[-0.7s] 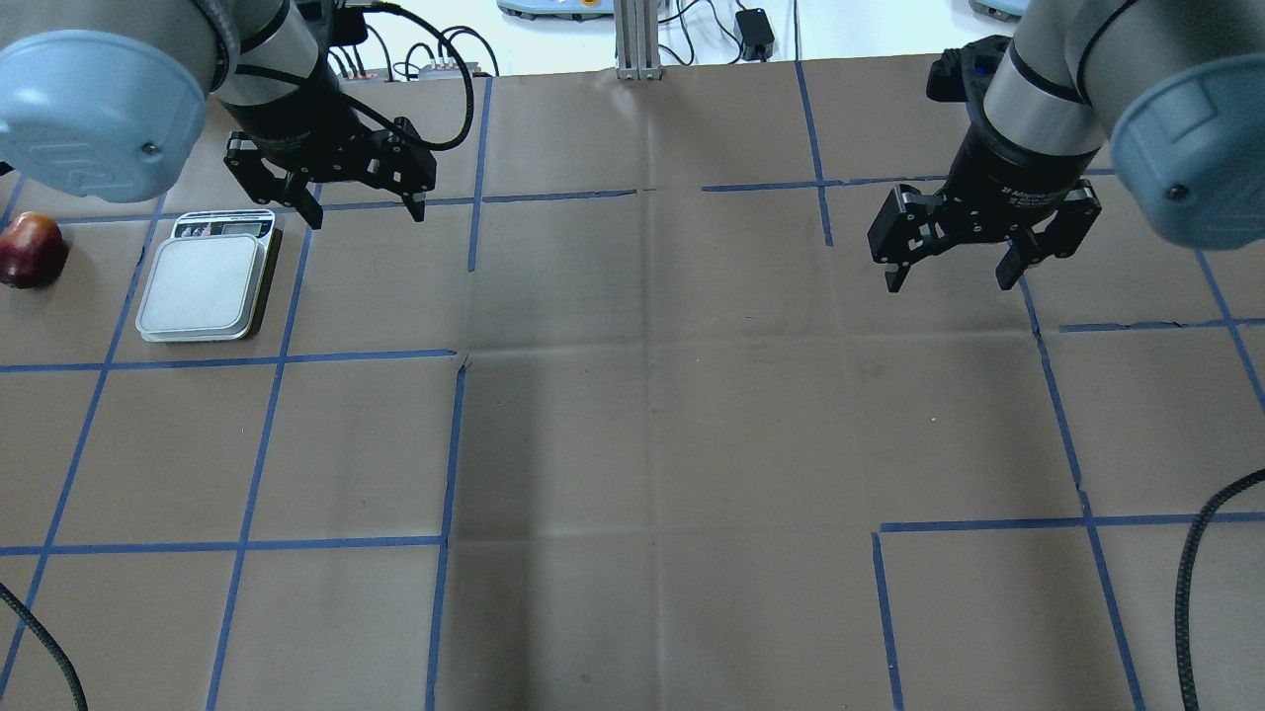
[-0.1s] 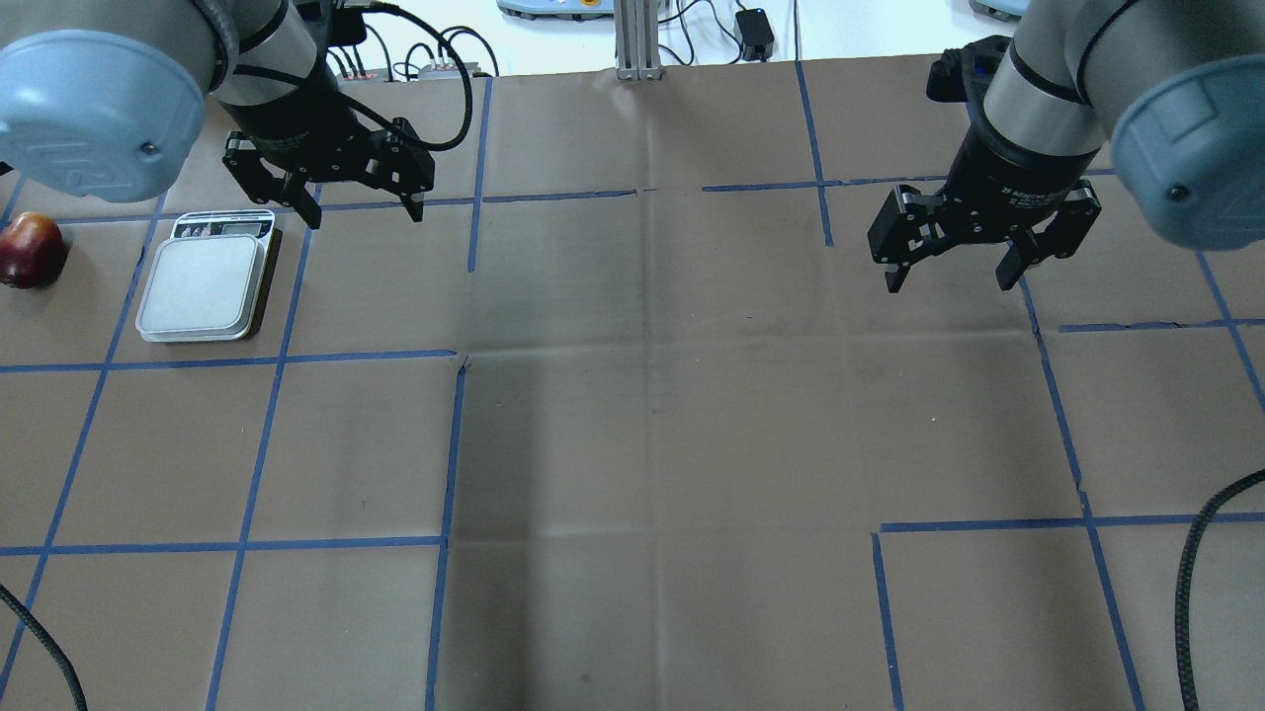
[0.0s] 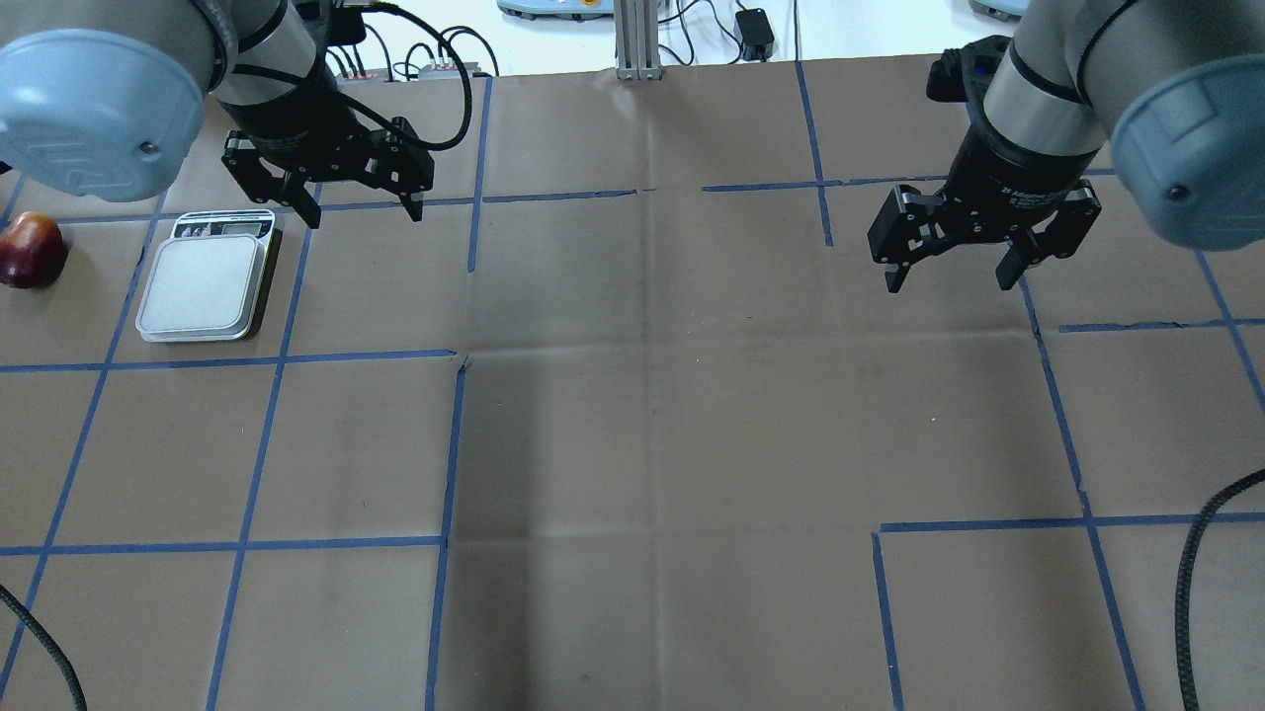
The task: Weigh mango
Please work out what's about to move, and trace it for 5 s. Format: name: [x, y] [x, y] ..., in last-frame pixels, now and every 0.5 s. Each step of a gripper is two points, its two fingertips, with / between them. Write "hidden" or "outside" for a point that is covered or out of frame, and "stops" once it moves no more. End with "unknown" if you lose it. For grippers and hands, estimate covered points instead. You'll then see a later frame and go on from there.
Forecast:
red mango: [30, 251] [30, 251] [30, 251] [30, 251] [30, 251] [30, 251] [30, 251] [19, 243] [22, 207] [90, 195] [163, 233]
robot's left gripper: [325, 228]/[423, 222] [225, 201]/[319, 191] [39, 184]/[121, 182] outside/[4, 185] outside outside/[29, 227] [9, 248]/[61, 246] [23, 248]/[60, 246] [4, 207]/[44, 205] [78, 191]/[121, 186] [169, 242]/[211, 237]

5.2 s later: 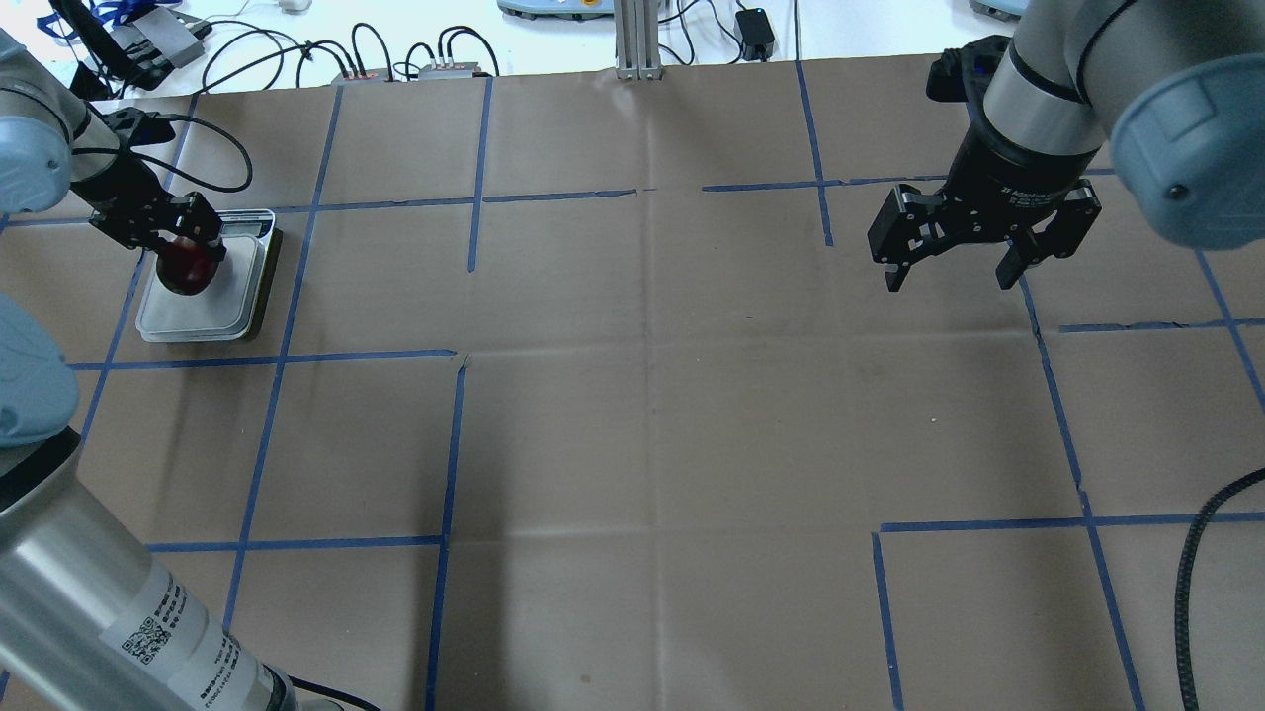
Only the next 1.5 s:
robot's left gripper: [186, 262]/[227, 258] [150, 238]/[213, 234] [130, 196]/[208, 187] [234, 187]/[327, 174]

